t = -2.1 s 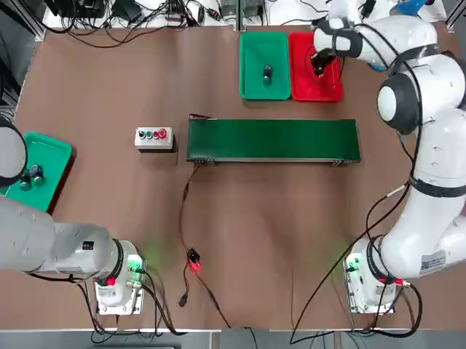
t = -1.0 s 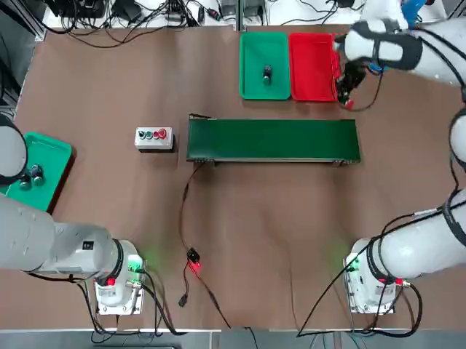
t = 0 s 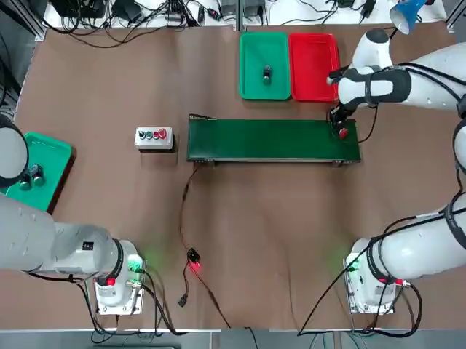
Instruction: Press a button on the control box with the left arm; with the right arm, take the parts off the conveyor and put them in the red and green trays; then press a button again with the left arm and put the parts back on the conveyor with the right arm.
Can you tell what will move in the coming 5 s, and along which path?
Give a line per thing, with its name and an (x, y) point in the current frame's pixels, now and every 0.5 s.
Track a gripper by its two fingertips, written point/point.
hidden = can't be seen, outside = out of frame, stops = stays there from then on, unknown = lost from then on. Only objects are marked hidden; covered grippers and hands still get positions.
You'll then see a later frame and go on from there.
right gripper: (335, 129)/(344, 125) (334, 130)/(343, 126) (333, 131)/(342, 128) (331, 133)/(344, 128) (330, 103)/(348, 97) (303, 66)/(321, 60) (276, 60)/(292, 57) (261, 72)/(277, 71) (258, 66)/(275, 66) stops

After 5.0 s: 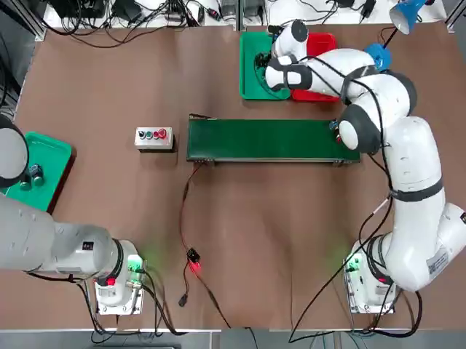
green-capped push button part: hidden hidden hidden hidden hidden hidden (277, 69) (294, 80) (304, 103) (296, 112) (279, 119)
right gripper: (259, 68)/(276, 68) (259, 71)/(276, 71) (260, 72)/(275, 72) (260, 74)/(275, 74) (262, 75)/(272, 75) (263, 71)/(272, 71) (270, 71)/(279, 69) (289, 81)/(299, 78) (299, 105)/(309, 102) (292, 115)/(301, 112) (274, 120)/(284, 118)

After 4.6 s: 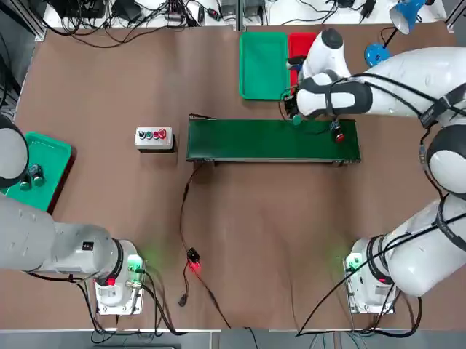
green-capped push button part: (294, 113) (275, 120) (266, 124) (264, 126) (263, 128) (261, 132) (259, 136) stops
right gripper: (290, 116)/(299, 113) (271, 121)/(280, 119) (262, 125)/(271, 123) (260, 127)/(269, 125) (258, 129)/(268, 127) (256, 132)/(266, 131) (254, 136)/(265, 135) (253, 113)/(268, 112) (278, 58)/(300, 55) outside outside

